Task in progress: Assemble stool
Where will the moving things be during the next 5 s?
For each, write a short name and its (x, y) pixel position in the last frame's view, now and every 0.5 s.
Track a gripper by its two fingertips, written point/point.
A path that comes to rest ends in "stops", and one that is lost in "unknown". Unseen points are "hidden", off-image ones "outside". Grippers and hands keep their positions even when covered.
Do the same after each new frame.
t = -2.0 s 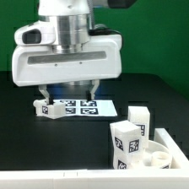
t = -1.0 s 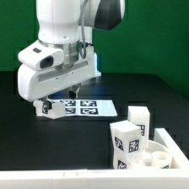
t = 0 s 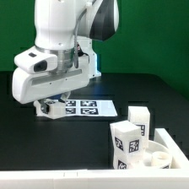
white stool leg: (50, 109) (52, 109) (54, 110) (55, 110) (55, 110) (55, 110) (55, 108) (58, 96) (60, 86) (65, 77) (80, 67)
gripper: (47, 111)/(58, 107) (49, 109)/(62, 110) (47, 109)/(59, 110) (34, 102)/(59, 103) (34, 103)/(59, 105) (36, 110)/(60, 113) (45, 108)/(67, 113) (51, 106)/(62, 108) (44, 88)/(58, 88) (63, 66)/(80, 65) (72, 64)/(90, 63)

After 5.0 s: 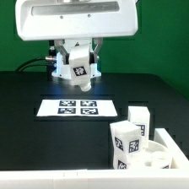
white stool leg: (80, 67) (139, 68) (142, 77) (156, 91) (171, 106) (170, 120) (168, 130) (169, 135) (171, 139) (170, 139) (170, 139)
white stool leg: (127, 144) (127, 144) (127, 144) (127, 144) (127, 144) (127, 144) (127, 144) (129, 145) (131, 146) stops
gripper: (72, 64)/(90, 63) (129, 61)/(149, 63) (131, 69)/(150, 71) (165, 81)/(182, 84) (163, 98)/(179, 100) (161, 113)/(177, 115) (162, 123)/(177, 124) (166, 126)/(180, 127) (165, 133)/(179, 134) (159, 132)/(182, 133) (161, 114)/outside

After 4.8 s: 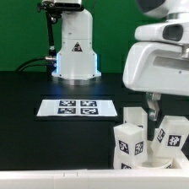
white stool leg: (170, 139) (170, 139) (170, 139) (170, 139) (170, 139) (170, 139) (169, 139) (169, 138) (166, 137) (158, 138) (148, 140)
white stool leg: (131, 146) (131, 146) (131, 146) (131, 146) (131, 146) (131, 146) (131, 146) (130, 144) (126, 137) (117, 132) (109, 129)
white stool leg: (136, 129) (136, 129) (136, 129) (136, 129) (136, 129) (136, 129) (136, 129) (137, 128) (137, 125) (134, 122) (131, 123)
round white stool seat: (143, 160) (143, 160) (143, 160) (143, 160) (143, 160) (143, 160) (143, 160) (143, 159) (138, 156) (129, 153) (124, 153)
gripper: (160, 120)/outside (162, 113)/outside (175, 111)/outside (178, 112)/outside (175, 106)/(179, 100) (182, 123)/(179, 110) (179, 134)/(172, 118) (174, 129)/(174, 123) (165, 125)/(175, 123) (157, 126)/(174, 129) (142, 126)/(162, 133)

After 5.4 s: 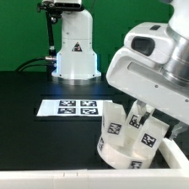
white stool leg: (149, 139) (145, 142) (144, 145) (148, 146) (152, 145) (150, 142) (150, 139) stops
white stool leg: (114, 126) (110, 132) (112, 136) (117, 137) (120, 136) (120, 134) (120, 132) stops
white stool leg: (137, 121) (132, 123) (139, 127) (150, 130) (157, 130) (156, 129) stops
round white stool seat: (126, 152) (123, 155) (130, 158) (139, 159) (143, 159) (142, 156) (141, 154) stops
gripper: (146, 125)/(165, 135) (140, 128)/(156, 140) (138, 132)/(145, 143) (143, 132)/(142, 142) (156, 131)/(149, 138) (162, 131)/(152, 134) (163, 116)/(160, 125) (152, 107)/(172, 111) (144, 111)/(185, 116) (129, 117)/(171, 120) (125, 122)/(166, 125)

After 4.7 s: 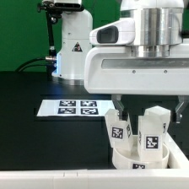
white stool leg: (151, 140) (149, 139) (147, 138) (149, 138) (154, 141) (158, 143) (160, 144) (158, 145) stops
white stool leg: (120, 132) (119, 130) (118, 128) (118, 130) (119, 131) (120, 133) (120, 134) (118, 135) stops
white stool leg: (155, 128) (156, 127) (155, 126) (154, 126) (156, 128) (155, 129) (152, 128) (151, 128) stops
gripper: (128, 119)/(169, 121) (130, 131)/(170, 134) (136, 138)/(159, 141) (141, 137)/(156, 143) (144, 139)/(149, 146) (159, 142)/(151, 147) (156, 138)/(150, 147) (149, 119)/(161, 125) (145, 116)/(182, 118) (131, 120)/(174, 119) (152, 120)/outside

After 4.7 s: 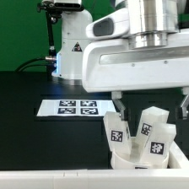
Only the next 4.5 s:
white stool leg: (158, 145) (158, 145) (158, 145) (158, 145) (157, 146) (153, 146) (145, 147) (134, 147) (126, 146) (125, 145)
white stool leg: (118, 135) (118, 135) (118, 135) (118, 135) (117, 135) (118, 133) (123, 130) (132, 129) (139, 129) (140, 129)
white stool leg: (151, 128) (151, 128) (151, 128) (151, 129) (151, 129) (155, 130) (162, 135) (169, 141) (168, 145) (168, 145)
round white stool seat: (140, 156) (140, 156) (140, 156) (140, 156) (139, 156) (139, 157) (141, 158) (143, 159) stops
gripper: (133, 120)/(177, 118) (148, 118)/(184, 113) (148, 129)/(174, 120) (153, 135)/(173, 125) (150, 141)/(168, 132) (148, 138)/(165, 135) (133, 136)/(155, 139) (126, 135)/(145, 141) (120, 130)/(128, 138) (117, 119)/(132, 131)

